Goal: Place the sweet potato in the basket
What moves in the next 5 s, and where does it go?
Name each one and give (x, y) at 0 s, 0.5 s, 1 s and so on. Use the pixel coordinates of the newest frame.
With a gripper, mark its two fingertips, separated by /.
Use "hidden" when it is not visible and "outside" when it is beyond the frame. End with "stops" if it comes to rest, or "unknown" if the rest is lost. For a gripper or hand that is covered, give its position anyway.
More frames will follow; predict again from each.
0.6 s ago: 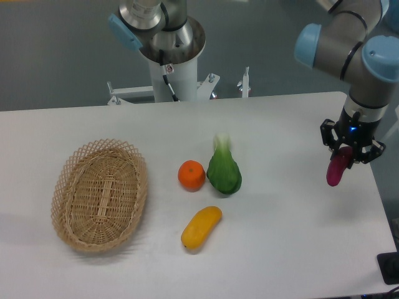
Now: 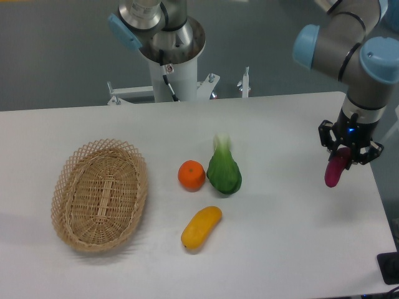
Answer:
purple sweet potato: (337, 168) (298, 178) (259, 188) (189, 191) (128, 187) (103, 178) (108, 179) stops
gripper: (342, 164)/(338, 162) (328, 172)/(324, 171) (276, 183)/(273, 182) (199, 184)/(196, 182) (134, 183)/(132, 181) (109, 169)/(104, 164) (118, 173)/(100, 149) (141, 180)/(119, 157) (212, 185)/(183, 166) (293, 172)/(262, 153) (332, 163)/(301, 144)

